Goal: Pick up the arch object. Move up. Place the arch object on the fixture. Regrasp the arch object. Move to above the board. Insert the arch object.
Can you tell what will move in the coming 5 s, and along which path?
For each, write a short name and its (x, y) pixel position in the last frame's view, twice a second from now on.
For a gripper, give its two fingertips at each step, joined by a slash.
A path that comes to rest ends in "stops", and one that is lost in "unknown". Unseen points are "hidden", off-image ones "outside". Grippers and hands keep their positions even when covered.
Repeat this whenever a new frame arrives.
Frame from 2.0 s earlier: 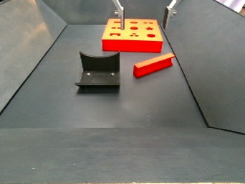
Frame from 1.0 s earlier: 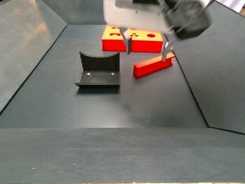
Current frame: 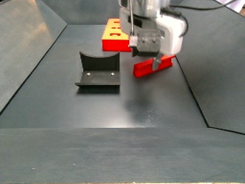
red arch-profile bar: (154, 65) (154, 65) (154, 65) (154, 65) (154, 65) (155, 59) (156, 45) (157, 27) (158, 11) (142, 14) (126, 15)
gripper: (135, 57)/(153, 69) (135, 65)/(152, 77) (134, 67)/(151, 79) (138, 70)/(146, 75) (139, 70)/(146, 75) (139, 64)/(146, 70) (140, 52)/(148, 57) (141, 34)/(151, 39) (143, 18)/(153, 22) (128, 23)/(141, 27) (114, 25)/(129, 27)

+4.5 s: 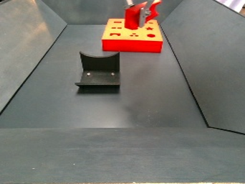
red arch-profile bar: (142, 14) (126, 15) (111, 15) (100, 16) (97, 19) hidden hidden hidden (100, 56) stops
gripper: (128, 23)/(141, 27) (114, 25)/(129, 27) (102, 26)/(118, 27) (91, 24)/(107, 25) (89, 24)/(105, 23) (92, 42)/(107, 42) (94, 64)/(107, 63) (93, 73)/(105, 73) (84, 68)/(111, 68) (80, 49)/(110, 48) (76, 25)/(108, 23)

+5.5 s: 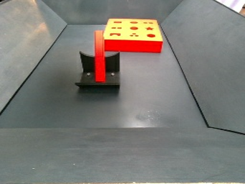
red arch-profile bar: (100, 56) (100, 56) (100, 56) (100, 56) (100, 56) (100, 56) (100, 56) (100, 56) (100, 56) (98, 49) (96, 31)
gripper: outside outside outside outside outside outside (80, 2)/outside (84, 28)/(114, 26) (87, 46)/(113, 44) (93, 44)/(105, 43) (90, 22)/(104, 22)

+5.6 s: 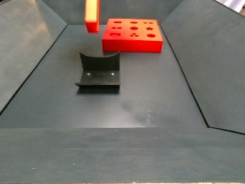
red arch-profile bar: (92, 9) hidden hidden hidden hidden hidden hidden hidden (120, 1) (118, 3) (116, 5)

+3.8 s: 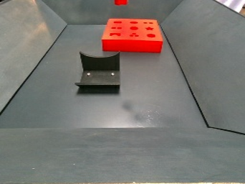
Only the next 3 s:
red arch-profile bar: (121, 0) (119, 2) (117, 4) (112, 9) (112, 13) (114, 14) (115, 17)
gripper: outside outside outside outside (114, 1)/(113, 3) (117, 2)/(116, 4) (118, 5)/(117, 8)

